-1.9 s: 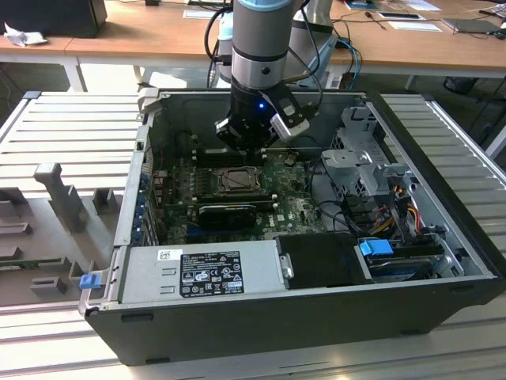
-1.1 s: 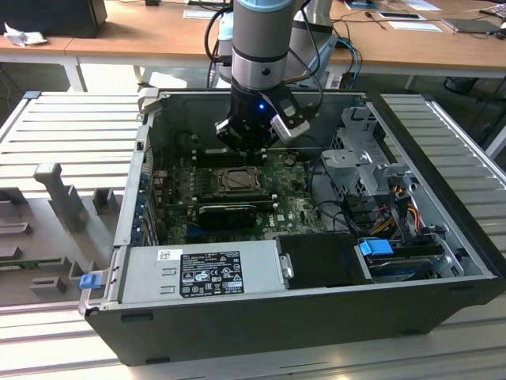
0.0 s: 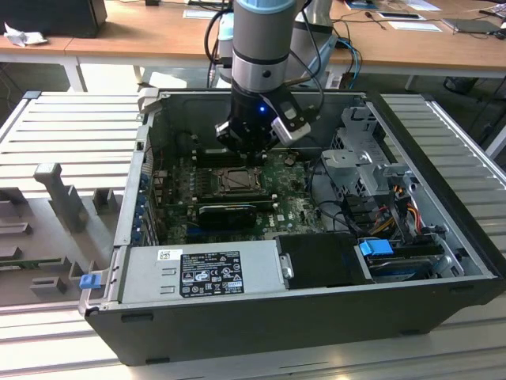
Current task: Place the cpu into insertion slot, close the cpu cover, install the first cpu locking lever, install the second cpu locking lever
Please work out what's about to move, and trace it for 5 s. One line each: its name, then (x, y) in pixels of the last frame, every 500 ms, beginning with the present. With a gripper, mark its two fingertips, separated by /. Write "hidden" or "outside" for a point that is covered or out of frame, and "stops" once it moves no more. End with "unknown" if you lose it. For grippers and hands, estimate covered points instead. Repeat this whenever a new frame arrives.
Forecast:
gripper: (249, 166)/(249, 166) (250, 169)/(249, 169) (250, 172)/(250, 172) (249, 175)/(249, 175) (245, 181)/(245, 181) (235, 186)/(235, 186) (227, 189)/(226, 189) (226, 193)/(226, 193) (224, 193)/(224, 193) (219, 193)/(219, 193) (219, 194)/(218, 194)

